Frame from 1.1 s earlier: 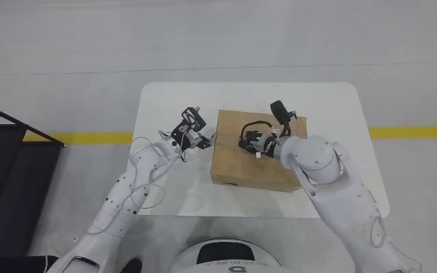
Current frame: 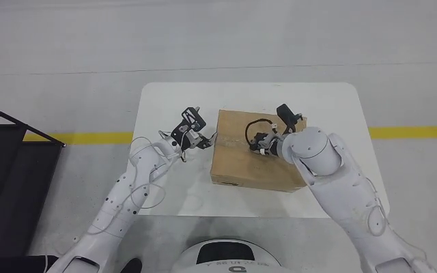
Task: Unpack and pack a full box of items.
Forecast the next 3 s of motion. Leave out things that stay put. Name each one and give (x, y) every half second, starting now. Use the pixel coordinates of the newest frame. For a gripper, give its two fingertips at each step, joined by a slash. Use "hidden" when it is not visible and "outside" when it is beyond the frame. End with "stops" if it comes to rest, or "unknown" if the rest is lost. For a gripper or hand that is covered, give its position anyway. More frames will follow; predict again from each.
robot's left gripper: (196, 108)/(221, 139) (196, 108)/(221, 139) (196, 108)/(221, 139) (196, 108)/(221, 139) (196, 108)/(221, 139) (189, 103)/(216, 132) (159, 98)/(193, 121)
robot's right gripper: (252, 140)/(252, 141) (266, 140)/(266, 141) (285, 142)/(285, 142) (299, 145)/(300, 145) (315, 145)/(315, 145) (328, 128)/(328, 128) (342, 110)/(333, 135)

